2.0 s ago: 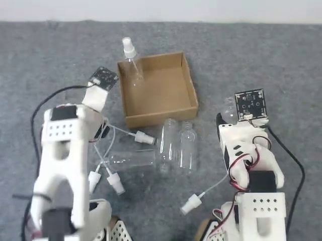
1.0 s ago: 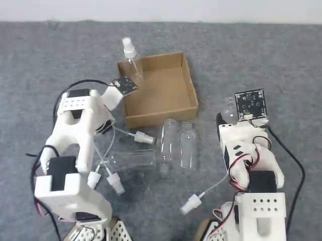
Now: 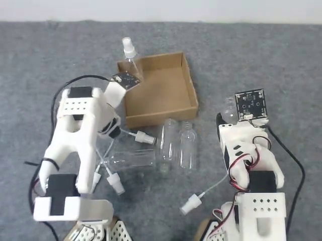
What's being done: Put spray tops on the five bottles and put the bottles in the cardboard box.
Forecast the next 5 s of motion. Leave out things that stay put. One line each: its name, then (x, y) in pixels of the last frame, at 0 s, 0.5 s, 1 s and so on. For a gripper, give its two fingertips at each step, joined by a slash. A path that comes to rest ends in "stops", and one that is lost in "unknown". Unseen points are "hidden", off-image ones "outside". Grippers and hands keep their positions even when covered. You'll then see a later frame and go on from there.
white spray top with tube: (140, 137) (140, 137) (140, 137) (140, 137) (140, 138) hidden hidden hidden hidden hidden (135, 133)
left gripper: (99, 127)/(112, 138) (102, 126)/(115, 136) (105, 126)/(116, 137) (108, 126)/(117, 138) (114, 126)/(121, 141) (129, 128)/(133, 146) (138, 130)/(140, 150) (140, 132)/(141, 149) (141, 133)/(142, 145) (140, 133)/(142, 142) (140, 127)/(143, 136)

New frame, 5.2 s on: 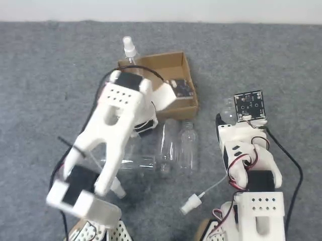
white spray top with tube: (135, 133) (132, 116) (130, 105) (126, 95) (111, 92) (105, 89) (104, 88) (107, 88) (109, 88) (121, 93) (141, 105)
clear plastic bottle: (231, 120) (219, 122) (210, 123) (207, 125) (197, 131) (183, 136) (174, 140) stops
white spray top with tube: (112, 182) (107, 188) stops
left gripper: (139, 124)/(143, 132) (130, 105)/(139, 111) (126, 92)/(138, 94) (118, 83)/(132, 83) (98, 78)/(111, 74) (89, 77)/(103, 70) (87, 78)/(101, 69) (90, 78)/(104, 70) (93, 78)/(107, 70) (107, 82)/(121, 75) (131, 92)/(145, 89)
right gripper: (218, 113)/(241, 112) (206, 116)/(229, 112) (197, 118)/(219, 112) (192, 119)/(216, 112) (180, 124)/(204, 114) (166, 131)/(188, 118) (157, 135)/(178, 121) (156, 137)/(176, 121) (154, 139)/(174, 122) stops

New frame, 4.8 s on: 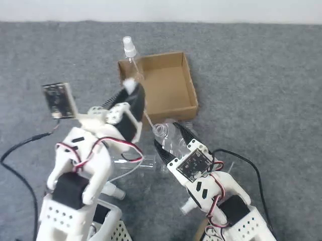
white spray top with tube: (137, 99) (150, 112) (162, 123) (163, 128) (163, 128) (164, 129) (166, 128) (169, 124) (167, 123) (164, 123) (157, 128)
clear plastic bottle: (173, 142) (173, 141) (174, 140) (176, 140) (175, 140) (175, 140) (177, 139) (182, 136) (181, 136) (176, 136) (168, 138)
left gripper: (126, 87)/(140, 83) (141, 99)/(154, 97) (154, 108)/(170, 110) (155, 109)/(174, 113) (147, 103)/(170, 107) (139, 97)/(166, 102) (133, 95)/(162, 100) (127, 98)/(155, 102) (103, 97)/(134, 97) (93, 99)/(123, 96) (97, 100)/(125, 96)
right gripper: (154, 139)/(174, 122) (155, 139)/(174, 123) (156, 138)/(176, 122) (158, 137)/(178, 121) (158, 137)/(178, 121) (158, 137)/(178, 121) (160, 135)/(179, 120) (163, 132)/(183, 118) (163, 132)/(183, 118) (158, 133)/(180, 119) (149, 138)/(170, 121)

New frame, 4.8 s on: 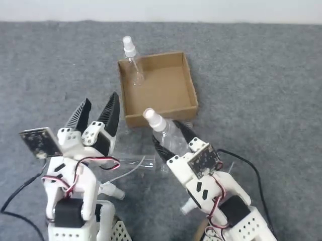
white spray top with tube: (158, 124) (156, 134) (157, 141) (169, 133) (175, 128) (178, 126) (179, 122) (174, 112) (145, 84) (133, 69) (132, 66)
clear plastic bottle: (171, 137) (163, 140) (158, 141) (167, 130) (173, 126) (176, 124) (174, 118) (165, 104) (145, 90) (137, 81) (136, 80)
left gripper: (88, 98)/(115, 92) (112, 103)/(140, 103) (126, 105)/(154, 110) (90, 100)/(119, 96) (73, 111)/(100, 103) (70, 124)/(93, 114) (82, 122)/(105, 115) (81, 120)/(105, 113) (81, 120)/(105, 113) (81, 122)/(105, 115) (82, 123)/(105, 116)
right gripper: (152, 135)/(174, 120) (144, 142)/(164, 123) (139, 145)/(157, 124) (151, 132)/(172, 115) (158, 127)/(179, 112) (161, 124)/(183, 111) (160, 120)/(182, 106) (151, 110)/(177, 92) (132, 93)/(155, 79) (125, 80)/(147, 69) (124, 76)/(146, 66)

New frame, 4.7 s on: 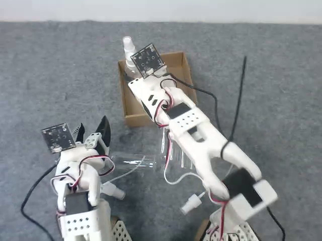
white spray top with tube: (131, 64) (132, 67) (133, 70) (132, 67) hidden hidden hidden (138, 65) stops
clear bottle with spray top: (133, 62) (130, 62) (127, 62) stops
right gripper: (124, 75)/(146, 65) (124, 77)/(146, 67) (124, 78)/(146, 69) (124, 77)/(145, 68) (124, 80)/(148, 69) (125, 81)/(150, 70) (128, 83)/(152, 71) (131, 85)/(155, 73) (145, 99)/(168, 88) (158, 119)/(181, 109) (171, 131)/(194, 125)

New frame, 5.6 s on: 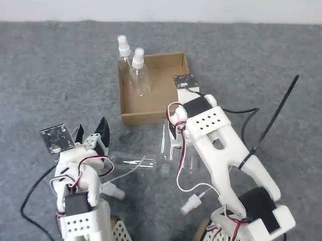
clear plastic bottle: (189, 148) (189, 148) (190, 148) hidden hidden hidden hidden (210, 151) (196, 137) (176, 123) (174, 123)
right gripper: (173, 132)/(197, 129) (174, 141)/(198, 137) (178, 144)/(201, 139) (191, 149)/(212, 140) (190, 148)/(209, 139) (190, 146)/(208, 137) (193, 144)/(211, 136) (195, 142)/(214, 134) (183, 133)/(203, 125) (164, 126)/(186, 115) (161, 126)/(183, 116)

